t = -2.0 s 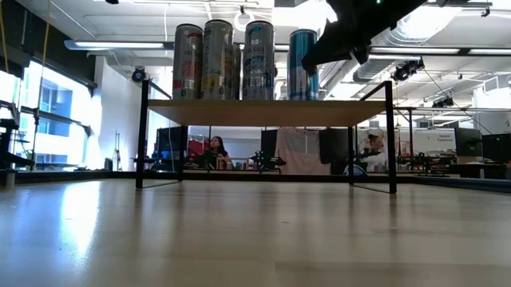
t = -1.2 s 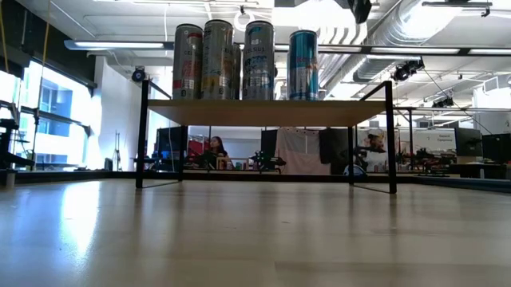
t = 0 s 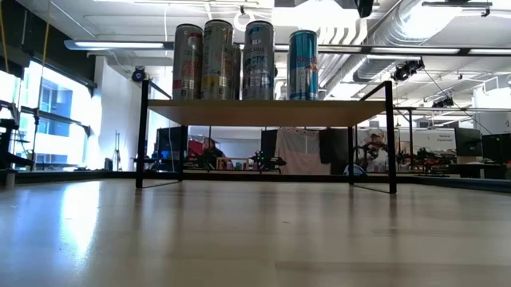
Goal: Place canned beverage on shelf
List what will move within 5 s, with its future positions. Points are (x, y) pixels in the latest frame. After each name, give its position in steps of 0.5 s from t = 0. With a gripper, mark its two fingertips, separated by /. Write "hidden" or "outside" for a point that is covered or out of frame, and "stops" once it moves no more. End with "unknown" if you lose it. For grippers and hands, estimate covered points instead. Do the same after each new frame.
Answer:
robot's right gripper: outside outside outside outside (406, 76)/(406, 76) (395, 101)/(395, 101) (387, 105)/(387, 105) (395, 69)/(395, 69) (393, 21)/(393, 21) (394, 19)/(394, 19) (401, 16)/(401, 16)

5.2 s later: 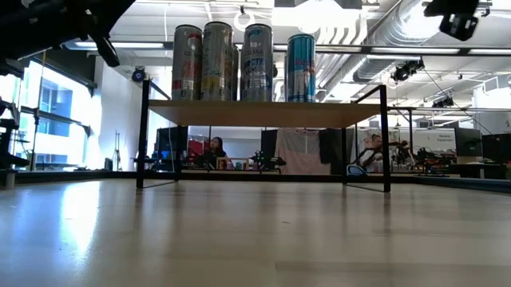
robot's left gripper: outside (140, 3)/(140, 3) (141, 4)/(141, 4) (143, 10)/(143, 10) (144, 19)/(144, 19) (137, 47)/(137, 47) (133, 65)/(133, 65) stops
robot's right gripper: (419, 16)/(419, 16) outside (418, 31)/(418, 31) (410, 54)/(410, 54) (409, 68)/(409, 68) stops

